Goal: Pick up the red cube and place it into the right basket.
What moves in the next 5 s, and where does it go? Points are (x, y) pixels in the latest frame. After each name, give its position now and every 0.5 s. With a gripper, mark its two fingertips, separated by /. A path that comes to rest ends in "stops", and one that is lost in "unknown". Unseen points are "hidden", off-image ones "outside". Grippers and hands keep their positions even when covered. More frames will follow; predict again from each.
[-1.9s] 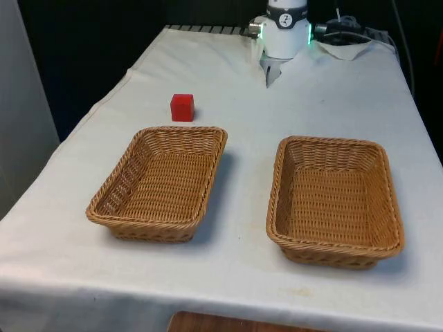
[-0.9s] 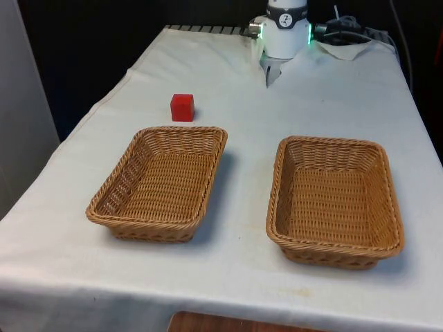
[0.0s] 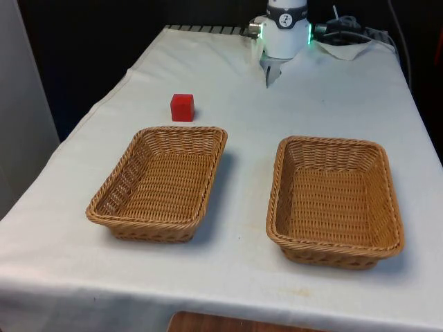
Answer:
black robot gripper: outside outside (182, 13)/(227, 14) (172, 30)/(214, 31) (168, 46)/(208, 48) (166, 53)/(206, 57) (163, 69)/(202, 76) (163, 83)/(201, 91) (163, 91)/(200, 101) (165, 98)/(196, 108) (168, 104)/(191, 113)

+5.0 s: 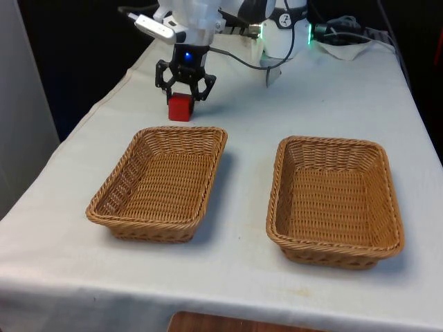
red cube: (180, 107) (181, 102) (180, 94) (178, 85) (171, 82) (162, 84) (156, 94) (159, 112) (162, 140) (163, 161) (161, 171)
black robot gripper: (168, 104)/(191, 113) (169, 99)/(193, 107) (168, 91)/(192, 99) (165, 82)/(190, 90) (158, 79)/(183, 87) (147, 80)/(174, 90) (141, 90)/(169, 101) (144, 107)/(173, 119) (147, 134)/(177, 146) (148, 151)/(181, 162) (145, 149)/(191, 164)

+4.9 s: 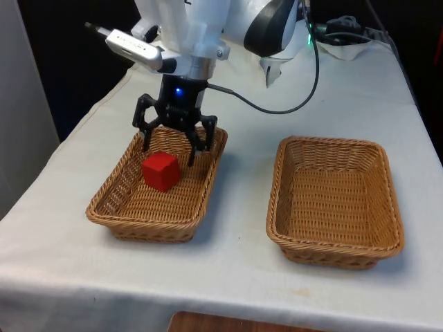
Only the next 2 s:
black robot gripper: (145, 150)/(190, 165) (146, 144)/(193, 160) (162, 132)/(211, 146) (179, 125)/(232, 138) (192, 114)/(247, 126)

